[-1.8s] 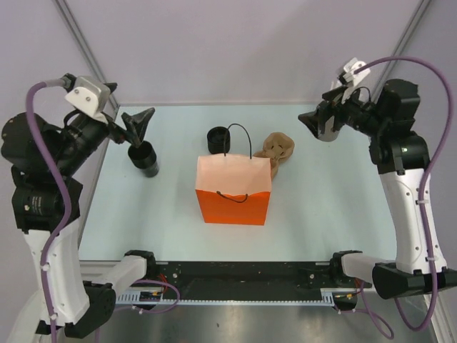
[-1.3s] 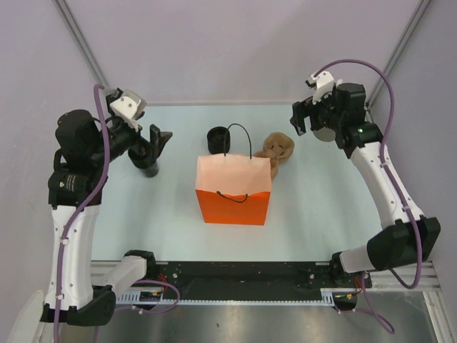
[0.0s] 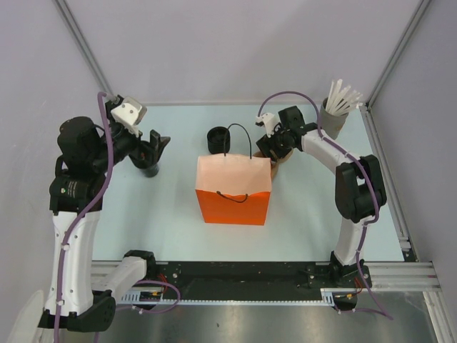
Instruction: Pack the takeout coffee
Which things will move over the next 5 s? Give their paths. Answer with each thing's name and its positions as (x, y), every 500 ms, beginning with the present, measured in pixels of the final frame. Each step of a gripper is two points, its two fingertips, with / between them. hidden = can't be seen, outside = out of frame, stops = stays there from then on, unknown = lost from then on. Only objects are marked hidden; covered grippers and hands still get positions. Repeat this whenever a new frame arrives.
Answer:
brown pulp cup carrier: (271, 154) (271, 154) (272, 153) (278, 151) (288, 149) (290, 148) (292, 145) (297, 137) (301, 138) stops
brown pulp cup carrier: (271, 157) (271, 157) (272, 156) (277, 154) (288, 151) stops
robot's right gripper: (265, 161)/(277, 150) (269, 158)/(273, 154) (270, 153)/(274, 150) (279, 146)/(283, 143) (289, 146)/(295, 143) (289, 143)/(293, 141) (291, 139)/(294, 138) (299, 132)/(302, 131) (302, 135)/(308, 132) (299, 139)/(311, 133) (296, 142)/(307, 136)

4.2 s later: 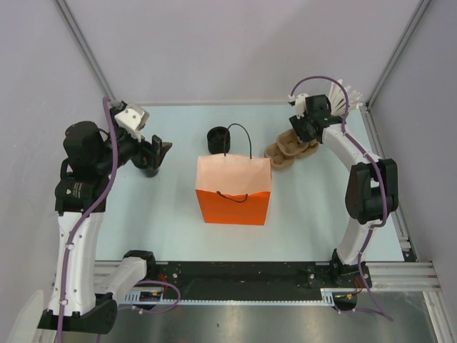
brown pulp cup carrier: (301, 139) (302, 139) (302, 139) (303, 139) (303, 139) (303, 139) (303, 138) (303, 133) (307, 121) (313, 118) (310, 127)
robot's left gripper: (145, 124)/(171, 142) (146, 125)/(171, 143) (146, 125)/(171, 143) (146, 125)/(171, 143) (146, 125)/(171, 143) (147, 126)/(172, 144) (147, 127)/(172, 144) (149, 127)/(173, 145) (169, 98)/(191, 120) (225, 103)/(236, 127) (242, 127)/(242, 127)
robot's right gripper: (300, 138)/(310, 133) (298, 141)/(310, 135) (295, 140)/(306, 134) (297, 127)/(311, 121) (296, 138)/(309, 132) (299, 138)/(310, 134) (299, 142)/(308, 138) (302, 139)/(306, 138) (306, 116)/(310, 114) (322, 116)/(327, 114) (317, 128)/(320, 125)

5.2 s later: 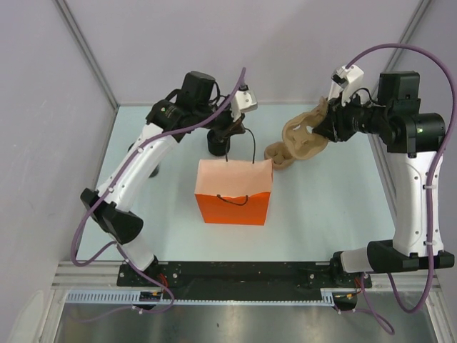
orange paper bag: (233, 191) (243, 175) (244, 176) (247, 173) (250, 170) (251, 172) (252, 174) (253, 176) stops
brown pulp cup carrier: (308, 130) (306, 129) (291, 132) (281, 133) (272, 134) (268, 139) (265, 145) (261, 151) (259, 150) (257, 157) (258, 161)
robot's left gripper: (246, 131)/(246, 131) (243, 118)/(243, 118) (233, 124)/(233, 124) (225, 124)/(225, 124) (237, 117)/(237, 117) (243, 130)/(243, 130) (240, 125)/(240, 125) (233, 120)/(233, 120) stops
robot's right gripper: (315, 129)/(319, 126) (312, 126)/(316, 123) (296, 127)/(299, 123) (279, 130)/(281, 126) (273, 130)/(274, 126) (274, 143)/(274, 138) (265, 150)/(265, 147) (262, 150)/(263, 147) (263, 148)/(265, 145) (262, 156)/(264, 153) (264, 162)/(267, 158)

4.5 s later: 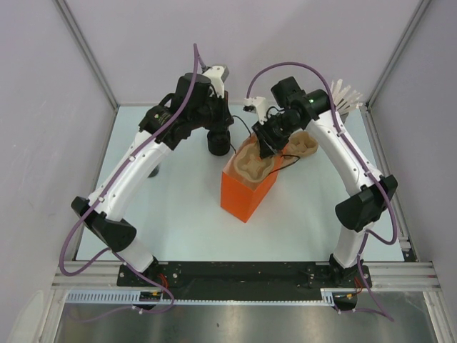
orange paper bag: (253, 177) (254, 177) (256, 177) (256, 176) (257, 175) (257, 175) (257, 174) (257, 174) (258, 174) (258, 174) (254, 165)
brown pulp cup carrier: (257, 157) (258, 161) (258, 165) (258, 173) (258, 177) (258, 178) (258, 178) (258, 178) (258, 178) (258, 178) (252, 172)
robot's right gripper: (262, 157)/(264, 154) (264, 162)/(267, 159) (265, 165)/(268, 162) (263, 171)/(267, 165) (263, 170)/(266, 165) (259, 147)/(266, 137) (263, 145)/(272, 127) (273, 145)/(283, 120) (291, 168)/(298, 138) (288, 175)/(294, 147) (285, 153)/(285, 153)

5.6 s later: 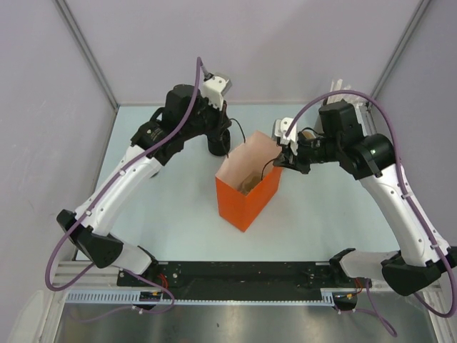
orange paper bag: (248, 181) (269, 184) (292, 184) (320, 178) (333, 177) (347, 176) (356, 176) stops
brown pulp cup carrier: (249, 187) (268, 190) (289, 191) (316, 185) (329, 184) (342, 183) (350, 182) (351, 182) (351, 182) (351, 182) hidden
robot's left gripper: (231, 122)/(231, 122) (238, 123)/(238, 123) (278, 123)/(278, 123) (313, 121)/(313, 121) (334, 114)/(334, 114) (333, 111)/(344, 123) (310, 94)/(331, 115) (220, 79)/(247, 94) (153, 106)/(180, 114) (126, 134)/(153, 141) (138, 151)/(155, 157)
robot's right gripper: (274, 163)/(274, 163) (286, 162)/(286, 162) (329, 154)/(329, 154) (365, 149)/(365, 149) (398, 142)/(398, 142) (384, 149)/(400, 143) (369, 167)/(399, 149) (356, 170)/(385, 146) (336, 143)/(359, 116) (260, 171)/(270, 147) (256, 185)/(264, 162)

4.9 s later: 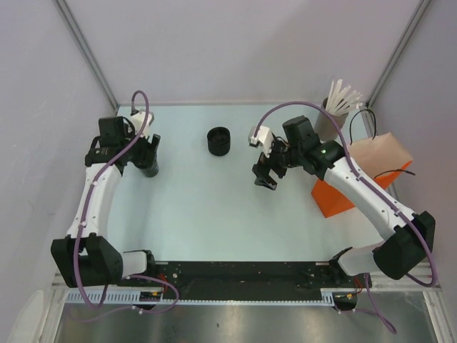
robot's left gripper: (134, 148)/(155, 156) (144, 153)/(154, 157) (146, 156)/(152, 157) (147, 154)/(151, 155) (149, 155)/(150, 155) (148, 151)/(148, 151) stops

